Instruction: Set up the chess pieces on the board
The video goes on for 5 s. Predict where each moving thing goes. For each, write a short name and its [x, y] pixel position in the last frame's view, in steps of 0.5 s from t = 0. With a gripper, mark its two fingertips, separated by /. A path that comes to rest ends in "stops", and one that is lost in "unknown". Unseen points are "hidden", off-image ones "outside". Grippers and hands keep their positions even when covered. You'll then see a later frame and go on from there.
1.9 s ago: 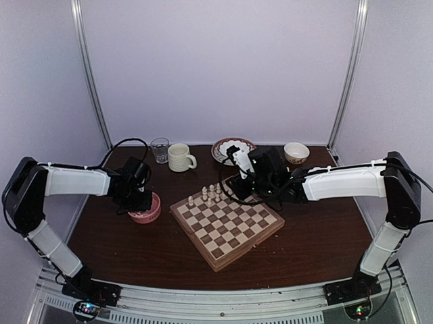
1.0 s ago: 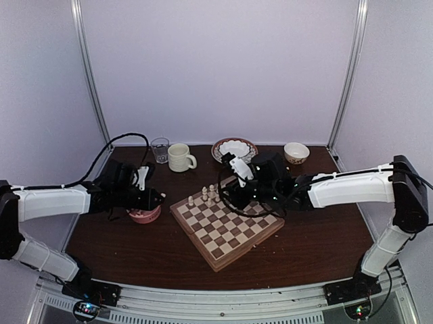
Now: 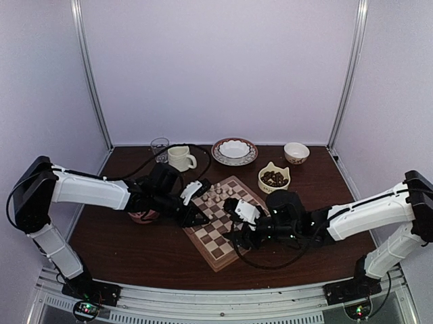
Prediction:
white chess pawn: [210, 217] [216, 225] [219, 230] hidden hidden hidden hidden hidden hidden hidden hidden
robot's left gripper: [207, 221]/[209, 222] [213, 227]/[214, 229] [216, 234]/[218, 236] [218, 237]/[219, 238] [217, 238]/[219, 239] [216, 235]/[219, 238] [208, 225]/[212, 229] [175, 201]/[181, 204] [153, 190]/[162, 192] [151, 191]/[160, 194] [151, 193]/[160, 195]
robot's right gripper: [223, 235]/[231, 219] [229, 242]/[233, 222] [219, 245]/[221, 227] [219, 241]/[220, 230] [220, 239]/[220, 232] [220, 236]/[220, 230] [219, 241]/[222, 224] [217, 222]/[232, 201] [216, 228]/[224, 218] [214, 233]/[220, 226] [216, 232]/[218, 230]

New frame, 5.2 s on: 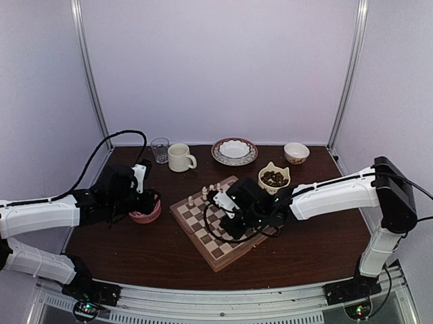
robot's right gripper: [222, 225]/[223, 224] [242, 198]/[244, 197] [241, 189]/[243, 188] [239, 187]/[241, 186] [237, 186]/[239, 185] [237, 186]/[240, 185] [236, 186]/[241, 184] [236, 187]/[240, 185] [237, 186]/[240, 184] [236, 186]/[242, 183] [238, 179]/[245, 175]

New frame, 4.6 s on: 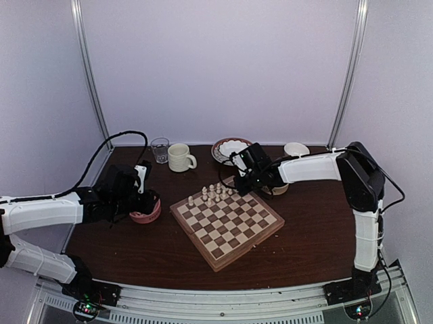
robot's left gripper: [149, 195]/[158, 197] [146, 198]/[152, 199] [147, 204]/[155, 205] [143, 205]/[153, 205] [140, 205]/[148, 205] [138, 196]/[146, 197] [140, 202]/[146, 203] [140, 206]/[146, 207] [145, 205]/[147, 205] [140, 207]/[142, 207] [141, 202]/[143, 202]
robot's right gripper: [236, 186]/[242, 183] [238, 179]/[244, 176] [234, 181]/[241, 177] [234, 180]/[241, 176] [234, 180]/[241, 176] [234, 180]/[241, 176] [234, 180]/[241, 177] [234, 181]/[240, 178] [234, 182]/[240, 178] [230, 185]/[236, 182] [206, 197]/[211, 193]

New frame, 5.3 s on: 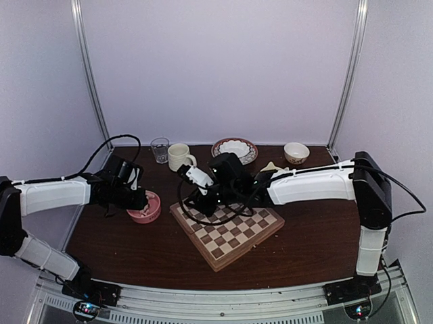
tall white chess piece: [145, 207] [153, 193] [177, 198] [191, 202] [196, 206] [197, 206] [198, 207] [199, 208] [199, 207] [190, 205] [192, 204]
white chess pawn: hidden [151, 196] [174, 202] [186, 206] [191, 209] [193, 209] [191, 206] [188, 202] [169, 192] [145, 189] hidden
robot's left gripper: [144, 202]/[146, 202] [149, 201]/[152, 201] [171, 202]/[173, 203] [186, 210]/[187, 211] [190, 213]/[191, 215] [192, 214]/[193, 215] [191, 212]/[192, 214] [188, 205]/[189, 207] [171, 196]/[173, 197] [138, 191]/[141, 191] [135, 205]/[146, 205]
robot's right gripper: [185, 204]/[189, 199] [174, 211]/[177, 204] [200, 211]/[205, 200] [203, 221]/[210, 207] [204, 216]/[210, 204] [205, 213]/[207, 209] [206, 212]/[207, 210] [206, 214]/[207, 212] [207, 214]/[208, 212] [195, 211]/[197, 209] [200, 212]/[201, 210]

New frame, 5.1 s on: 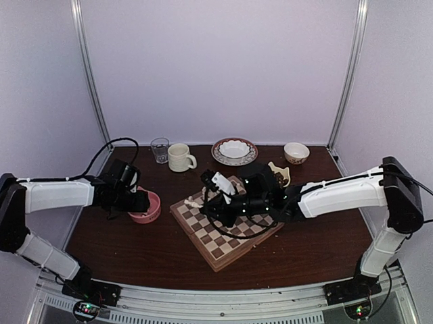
robot's left gripper: [135, 204]/[149, 204] [170, 200]/[176, 203] [186, 205]/[188, 209] [188, 207]/[188, 207] [167, 200]/[169, 201] [161, 200]/[163, 201] [161, 200]/[163, 201] [161, 200]/[163, 201] [162, 202]/[165, 203] stops
robot's right gripper: [200, 211]/[202, 210] [203, 214]/[204, 212] [201, 214]/[201, 212] [201, 215]/[202, 213] [199, 208]/[200, 206] [243, 232]/[244, 230] [247, 235]/[250, 227] [241, 230]/[248, 216] [240, 232]/[247, 222] [239, 233]/[244, 224] [241, 233]/[243, 230]

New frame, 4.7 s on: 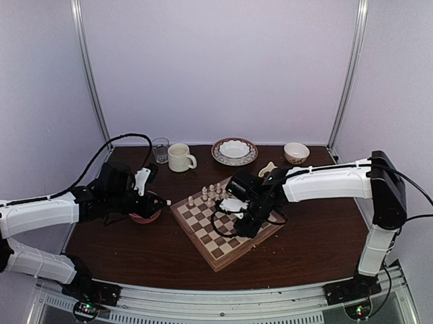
white chess pawn: [168, 202] [168, 202] [168, 202] [168, 201] [168, 201] [168, 201] [168, 201] [168, 201] [173, 204] [187, 208] hidden
robot's left gripper: [163, 203]/[165, 203] [163, 203]/[166, 204] [163, 202]/[165, 202] [163, 202]/[165, 202] [163, 202]/[165, 202] [163, 202]/[165, 202] [163, 202]/[165, 202] [163, 202]/[165, 202] [164, 203]/[166, 203] [187, 207]/[189, 208] [208, 218]/[211, 220]
robot's right gripper: [240, 234]/[244, 228] [241, 232]/[243, 230] [228, 207]/[229, 205] [206, 204]/[207, 202] [204, 204]/[205, 203] [202, 205]/[203, 203] [203, 205]/[204, 203] [201, 206]/[205, 201] [199, 201]/[205, 195] [232, 206]/[238, 199] [262, 185]/[270, 181]

